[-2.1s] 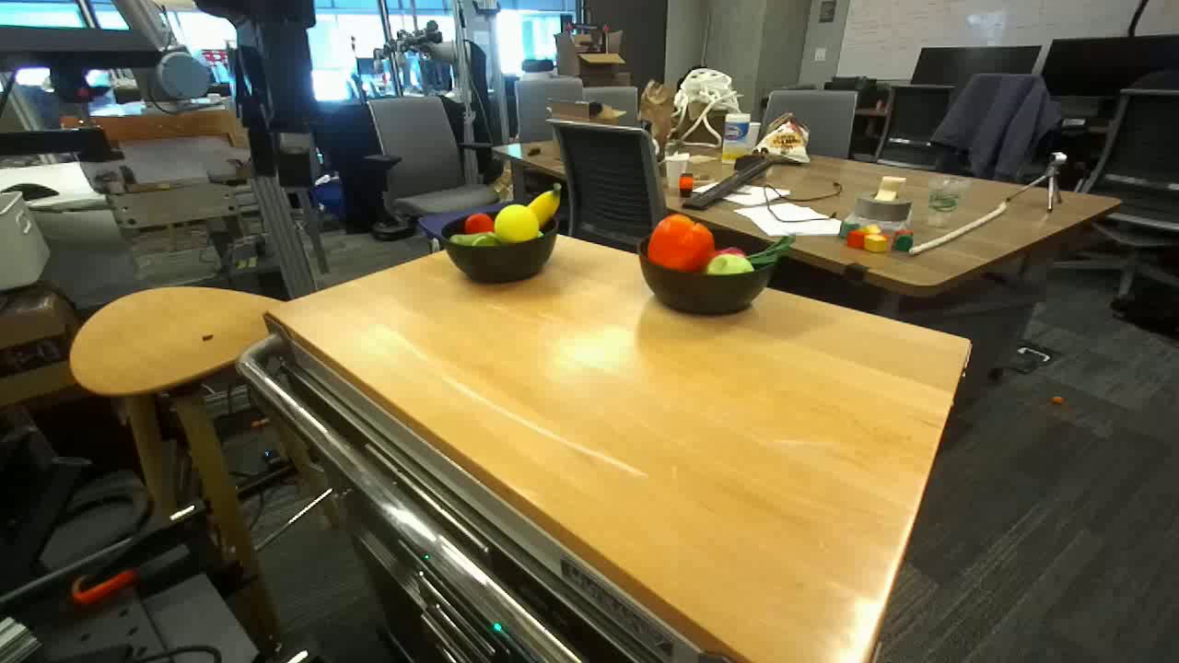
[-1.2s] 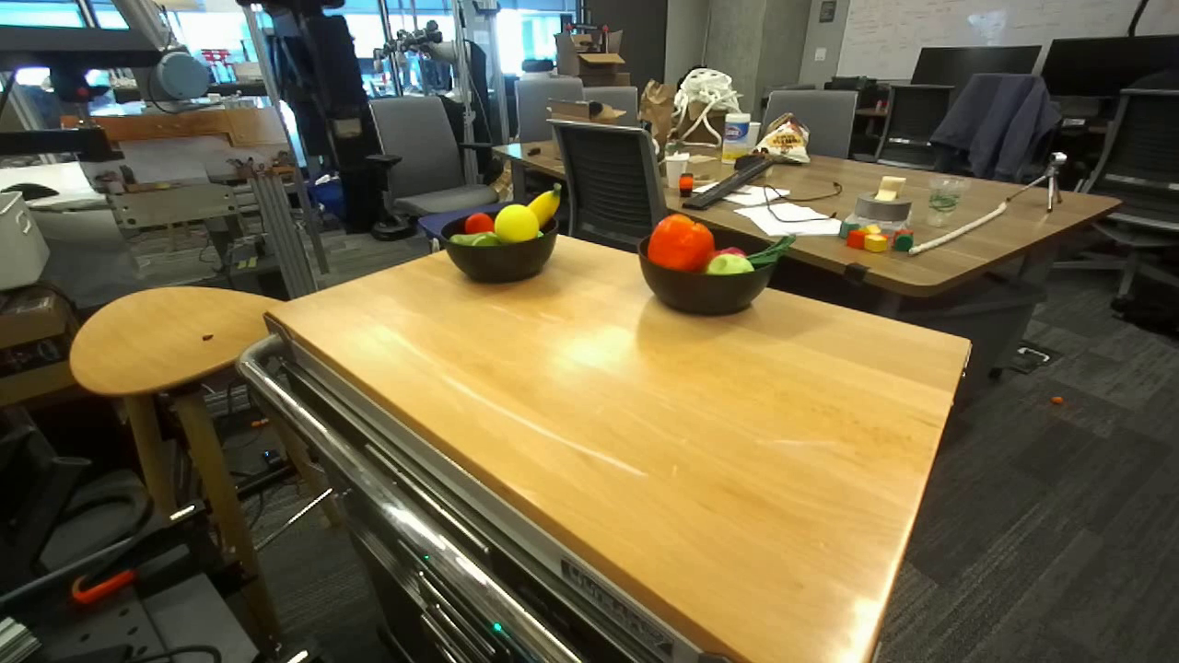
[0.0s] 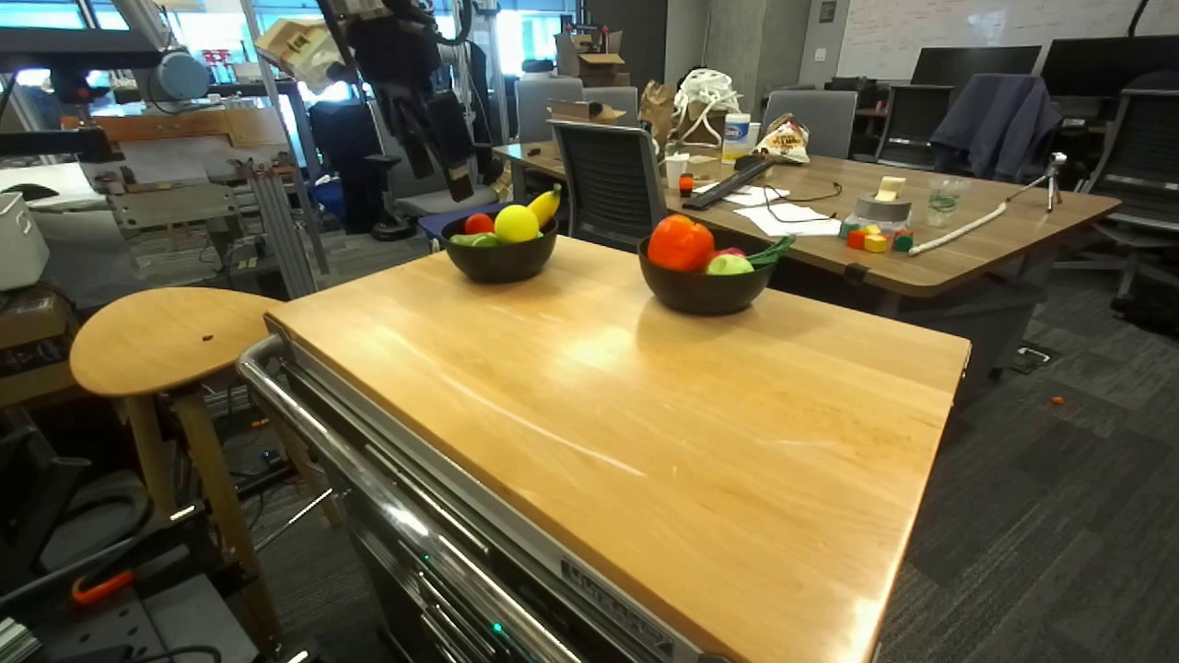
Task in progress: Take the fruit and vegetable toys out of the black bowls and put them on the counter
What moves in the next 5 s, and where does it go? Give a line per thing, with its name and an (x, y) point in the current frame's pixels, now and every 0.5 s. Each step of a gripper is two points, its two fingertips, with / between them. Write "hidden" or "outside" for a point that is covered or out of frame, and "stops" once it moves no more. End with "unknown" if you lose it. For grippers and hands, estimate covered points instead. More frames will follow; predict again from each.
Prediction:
yellow toy lemon: (518, 227) (518, 227) (518, 227) (513, 227) (503, 219) (531, 169) (581, 240) (579, 280) (566, 289) stops
gripper: (465, 197)/(428, 177) (509, 217)/(476, 196) (530, 225)/(500, 203) (538, 233)/(522, 220) (519, 226)/(506, 215) (544, 171)/(531, 160) (600, 253)/(592, 239) (590, 295)/(584, 281) (584, 279)/(571, 258) (548, 154)/(527, 136) (545, 155)/(525, 134)

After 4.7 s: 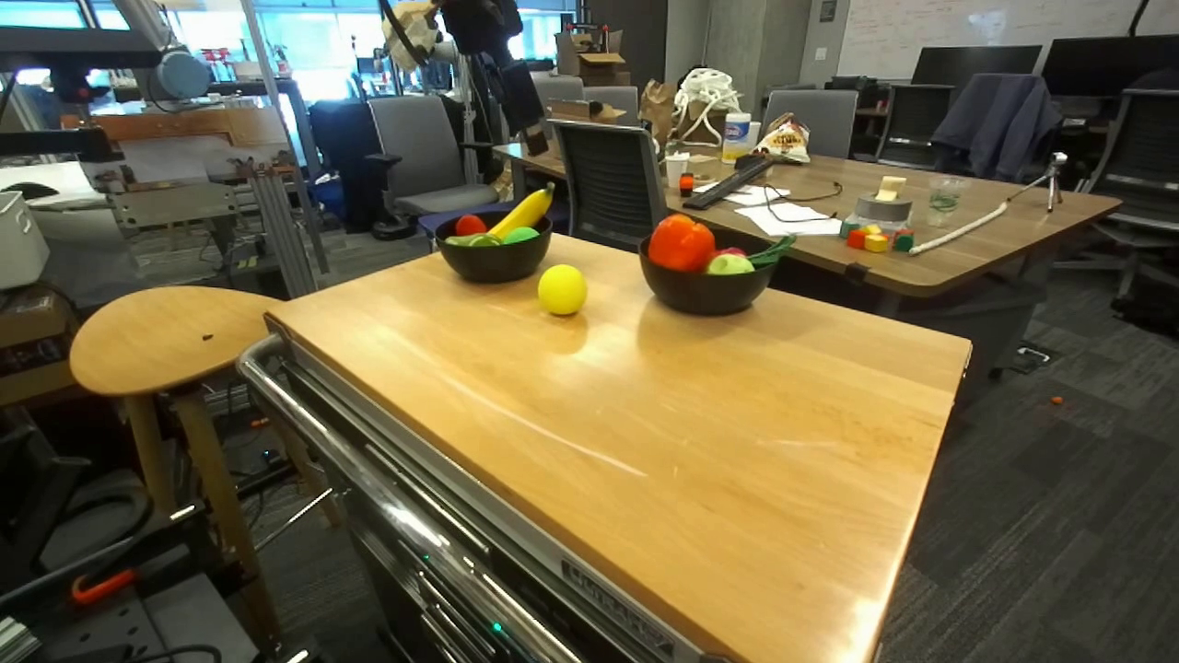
gripper: (541, 151)/(520, 131) (547, 154)/(525, 129) (556, 204)/(536, 175) (555, 214)/(533, 186) (556, 215)/(536, 195) (559, 212)/(549, 203) (556, 209)/(546, 200) (537, 169)/(526, 161) (551, 146)/(540, 139) (533, 198)/(511, 187) (522, 217)/(501, 204)

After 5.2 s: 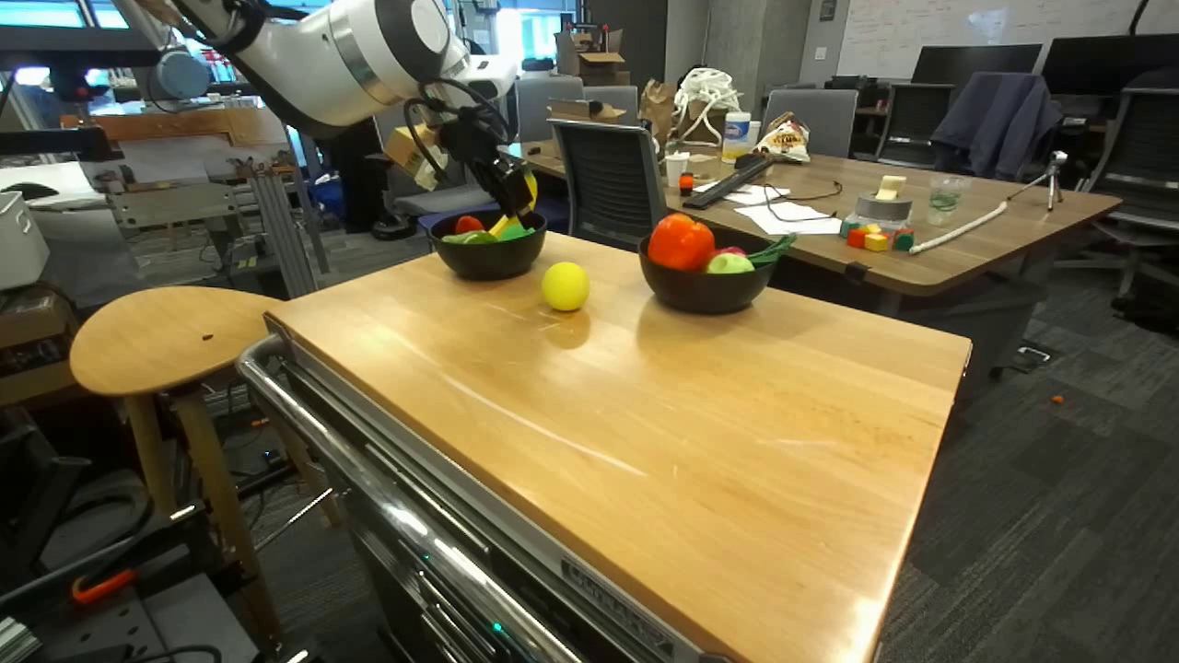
yellow toy banana: (514, 210) (503, 215) (498, 213) (492, 212) (495, 211) (498, 210) (501, 210) (505, 211) (501, 171) (464, 157) (420, 199)
green toy pear: (472, 247) (478, 245) (481, 244) (484, 243) (478, 241) (472, 239) (472, 239) (490, 241) stops
small red toy fruit: (468, 230) (460, 232) (456, 233) (453, 234) (453, 229) (453, 225) (453, 225) (466, 233) (490, 243) stops
gripper: (530, 225)/(513, 215) (536, 225)/(513, 214) (524, 209)/(493, 195) (508, 200)/(480, 187) (517, 194)/(503, 188) (525, 200)/(495, 188) (531, 204)/(508, 196) (529, 200)/(513, 195) (526, 139)/(507, 138) (488, 107)/(467, 109) (438, 147)/(417, 155)

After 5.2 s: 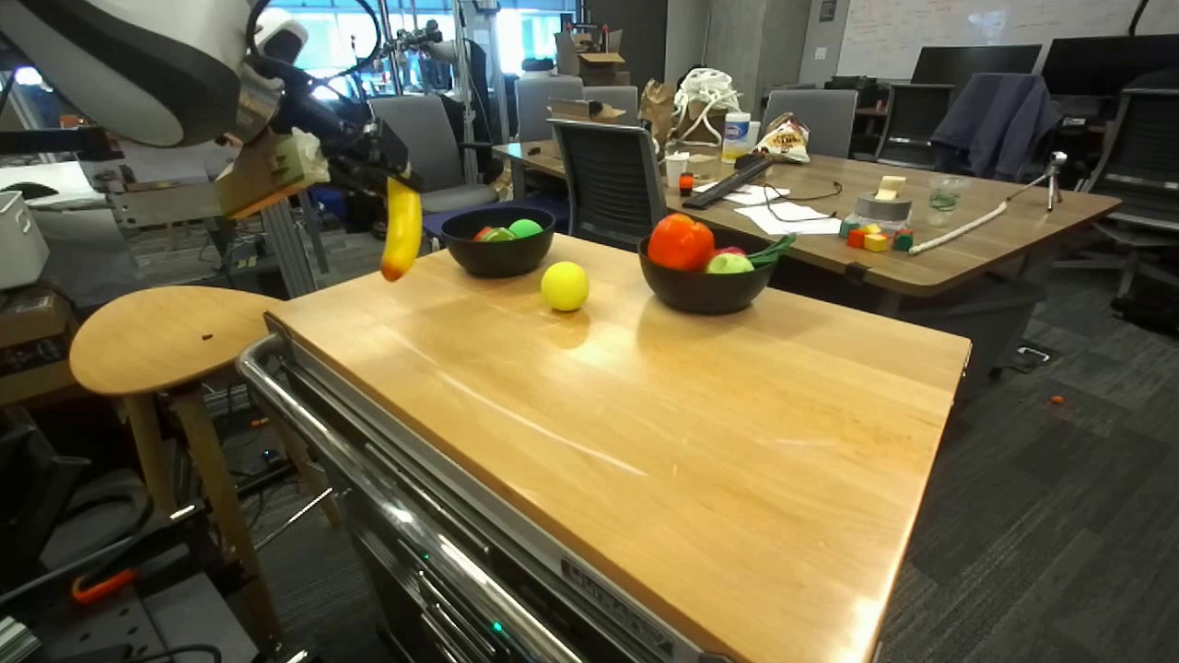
yellow toy banana: (402, 227) (394, 300) (387, 300) (382, 305) (379, 306) (379, 307) (384, 304) stops
gripper: (418, 183)/(398, 193) (412, 253)/(392, 265) (394, 260)/(356, 269) (442, 249)/(409, 245) (427, 250)/(392, 246) (403, 215)/(376, 195) (414, 205)/(389, 184) (428, 161)/(400, 147) (491, 171)/(466, 160) (520, 193)/(505, 181) (528, 214)/(515, 198)

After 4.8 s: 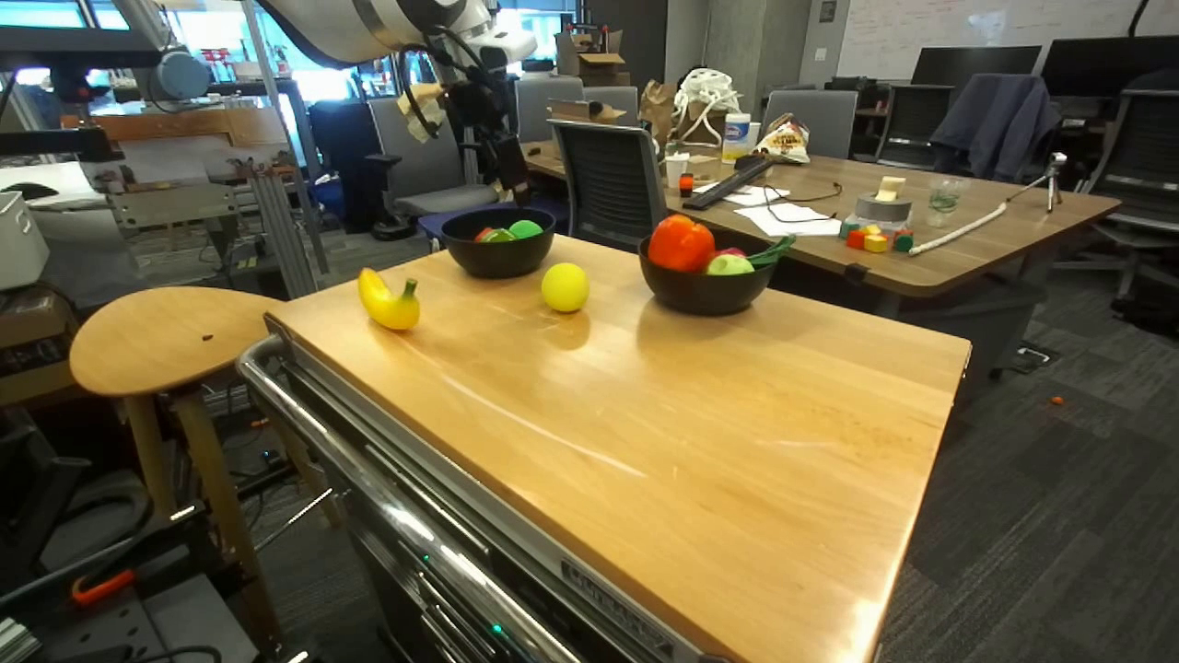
round green toy lime: (525, 238) (525, 238) (525, 238) (523, 232) (498, 192) (450, 154) (432, 173) (442, 242) (443, 283) (444, 287) (439, 292)
gripper: (526, 204)/(511, 189) (529, 226)/(517, 209) (528, 241)/(517, 224) (533, 244)/(523, 229) (503, 183)/(496, 171) (443, 120)/(437, 108) (444, 178)/(445, 164) (449, 252)/(456, 237) (442, 288)/(453, 270) (453, 213)/(465, 185) (482, 191)/(490, 163)

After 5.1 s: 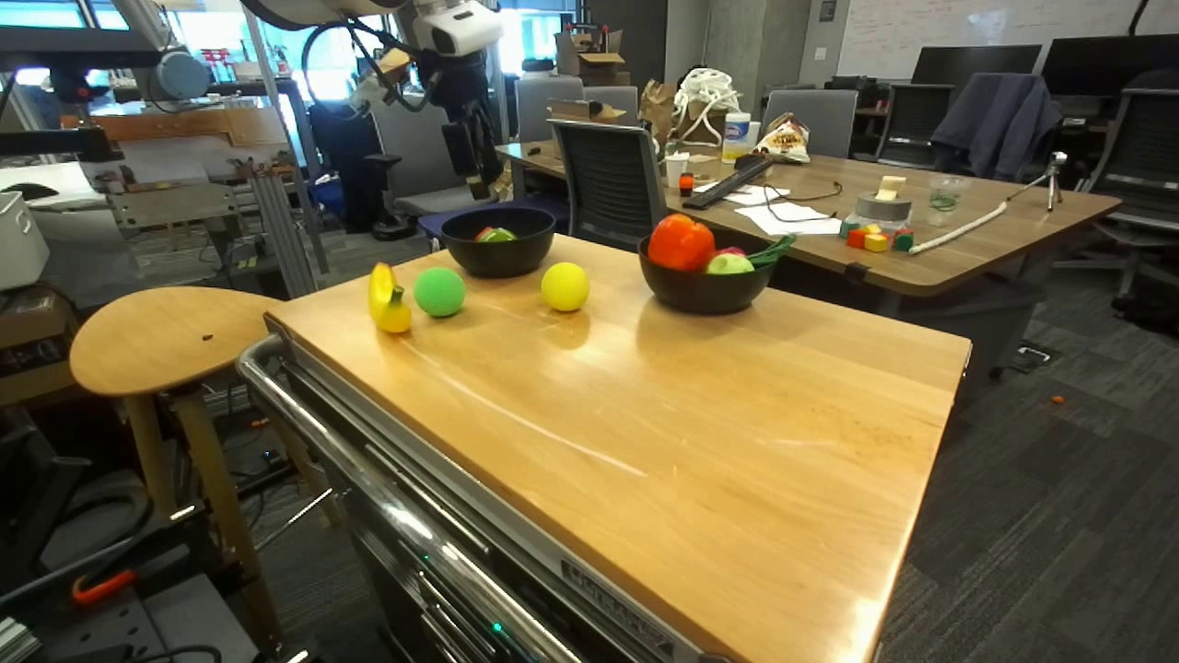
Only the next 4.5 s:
green toy pear: (497, 245) (496, 245) (494, 245) (494, 245) (495, 245) (496, 242) (496, 212) (496, 124) (486, 168) (479, 236)
gripper: (485, 198)/(492, 170) (501, 223)/(507, 196) (490, 229)/(498, 206) (484, 235)/(496, 215) (498, 254)/(513, 234) (501, 263)/(513, 248) (506, 229)/(511, 215) (514, 127)/(515, 112) (500, 181)/(509, 158) (483, 264)/(501, 235)

